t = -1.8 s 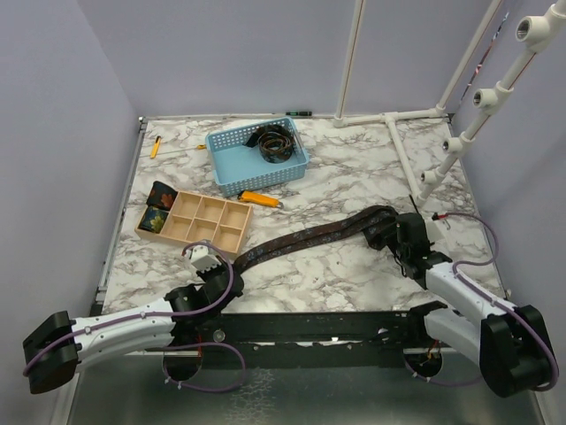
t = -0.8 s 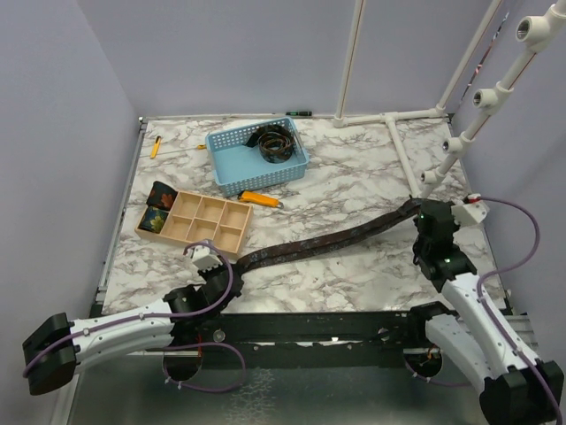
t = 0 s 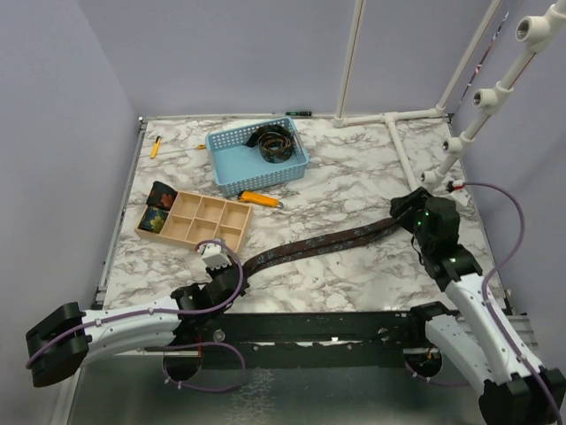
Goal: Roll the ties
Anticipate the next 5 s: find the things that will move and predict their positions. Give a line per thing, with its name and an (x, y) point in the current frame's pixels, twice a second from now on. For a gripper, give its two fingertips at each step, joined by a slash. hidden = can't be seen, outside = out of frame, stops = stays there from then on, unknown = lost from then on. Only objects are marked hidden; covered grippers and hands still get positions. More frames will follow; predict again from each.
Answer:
dark brown patterned tie: (331, 242) (335, 241) (345, 237) (349, 234) (358, 240) (367, 245) (371, 247) stops
robot's left gripper: (245, 267)/(245, 267) (245, 266)/(245, 266) (246, 267)/(246, 267) (248, 270)/(248, 270) (253, 269)/(253, 269) (248, 269)/(248, 269) (255, 264)/(256, 264) (238, 257)/(266, 252) (244, 278)/(261, 272) stops
robot's right gripper: (395, 200)/(408, 210) (401, 202)/(416, 226) (416, 216)/(420, 223) (447, 196)/(448, 197) (422, 216)/(437, 240) (367, 227)/(382, 236) (361, 237)/(370, 241) (336, 235)/(348, 236) (296, 249)/(308, 245) (303, 250)/(303, 250) (305, 253)/(305, 253)

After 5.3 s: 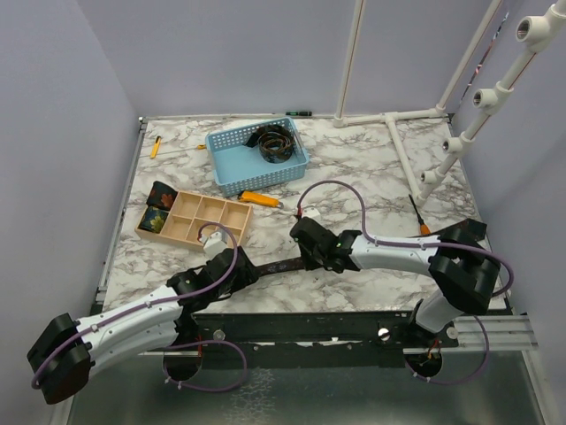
dark brown patterned tie: (371, 251) (371, 251) (375, 251) (375, 251) (372, 257) (370, 264) stops
robot's left gripper: (242, 277)/(258, 270) (240, 277)/(253, 272) (258, 269)/(258, 269) (247, 269)/(247, 269) (247, 266)/(249, 266) (247, 267)/(253, 265) (231, 265)/(248, 259) (229, 268)/(246, 262) (233, 266)/(246, 262) (236, 266)/(245, 263) (242, 266)/(242, 266)
robot's right gripper: (306, 260)/(306, 260) (301, 260)/(313, 257) (318, 260)/(326, 258) (328, 251)/(336, 251) (356, 244)/(361, 246) (357, 259)/(366, 263) (285, 253)/(287, 253) (274, 264)/(274, 264) stops

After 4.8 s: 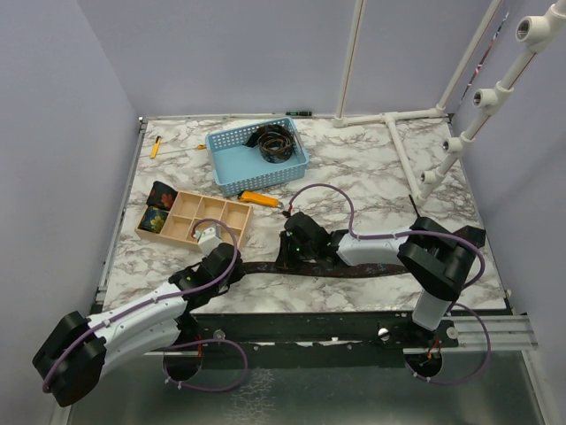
dark brown patterned tie: (368, 267) (367, 267) (366, 267) (364, 267) (359, 267) (356, 267) (357, 267) (363, 266) (364, 265) (361, 266) (355, 267)
orange-handled screwdriver: (421, 221) (421, 221) (421, 221) (419, 221) (413, 221) stops
robot's left gripper: (241, 265)/(242, 265) (240, 266)/(240, 266) (239, 265)/(239, 265) (241, 260)/(241, 260) (252, 256)/(252, 256) (261, 262)/(261, 262) (257, 260)/(257, 260) (269, 270)/(269, 270) (265, 270)/(274, 270) (257, 266)/(272, 264) (237, 275)/(249, 271)
robot's right gripper: (277, 265)/(277, 265) (278, 265)/(278, 265) (268, 264)/(268, 264) (268, 268)/(268, 268) (249, 270)/(249, 270) (246, 273)/(246, 273) (264, 259)/(264, 259) (304, 257)/(304, 257) (307, 260)/(307, 260) (284, 263)/(296, 261) (264, 271)/(275, 270)

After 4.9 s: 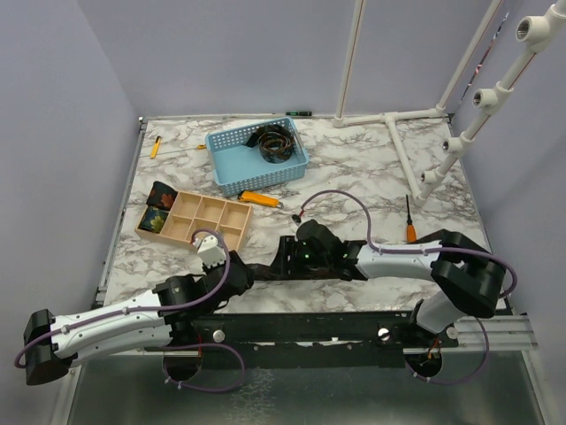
robot's left gripper: (241, 274)/(253, 271) (235, 276)/(246, 271) (234, 278)/(246, 273) (235, 271)/(249, 265) (239, 273)/(251, 267) (244, 276)/(257, 269) (250, 275)/(251, 275) (249, 276)/(251, 276) (249, 275)/(250, 274) (252, 263)/(253, 262) (253, 263)/(255, 262)
robot's right gripper: (268, 271)/(281, 270) (266, 273)/(271, 273) (271, 272)/(274, 271) (272, 273)/(274, 272) (272, 274)/(275, 273) (273, 275)/(275, 274) (273, 275)/(275, 274) (276, 272)/(282, 271) (273, 275)/(273, 275) (262, 272)/(262, 272) (244, 269)/(244, 269)

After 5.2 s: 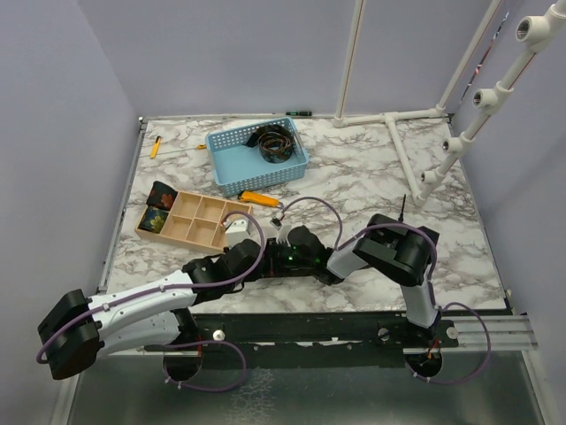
dark brown patterned tie: (352, 262) (355, 261) (370, 256) (380, 253) (380, 253) (363, 256) (355, 258) stops
robot's left gripper: (258, 264)/(259, 263) (260, 257)/(262, 257) (266, 261)/(268, 261) (275, 265)/(281, 266) (272, 263)/(294, 267) (266, 258)/(293, 260) (245, 257)/(268, 252) (246, 260)/(269, 255) (246, 264)/(267, 259) (245, 268)/(265, 263) (245, 268)/(263, 264)
robot's right gripper: (250, 271)/(250, 271) (259, 260)/(260, 260) (294, 258)/(295, 257) (319, 267)/(320, 267) (318, 267)/(320, 267) (297, 265)/(306, 264) (271, 263)/(280, 262) (273, 265)/(286, 264) (274, 263)/(286, 263) (280, 266)/(280, 267) (278, 268)/(279, 268)

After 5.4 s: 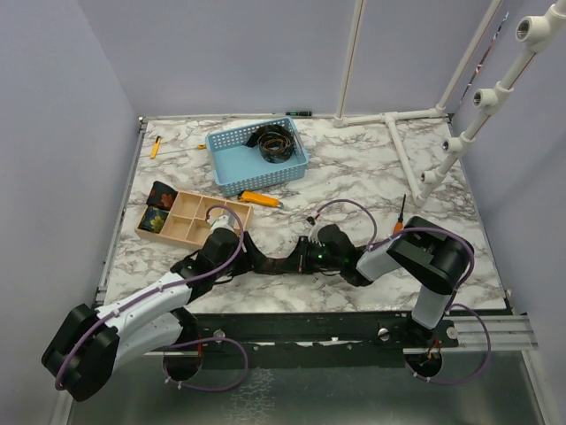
dark brown patterned tie: (350, 257) (350, 257) (350, 257) (349, 255) (344, 250) (334, 246) (339, 246) (349, 248) stops
robot's left gripper: (249, 261)/(265, 257) (260, 265)/(270, 262) (264, 264)/(267, 263) (262, 264)/(263, 264) (254, 254)/(256, 254) (238, 253)/(240, 253) (250, 245)/(251, 245) (268, 241)/(269, 241) (253, 239)/(254, 240) (258, 236)/(259, 237) (266, 239)/(269, 241)
robot's right gripper: (280, 267)/(280, 268) (280, 268)/(281, 268) (280, 268)/(280, 268) (284, 262)/(294, 263) (312, 256)/(324, 256) (325, 261)/(336, 262) (332, 264)/(343, 265) (338, 269)/(348, 271) (338, 270)/(349, 272) (340, 271)/(349, 274) (342, 276)/(352, 278)

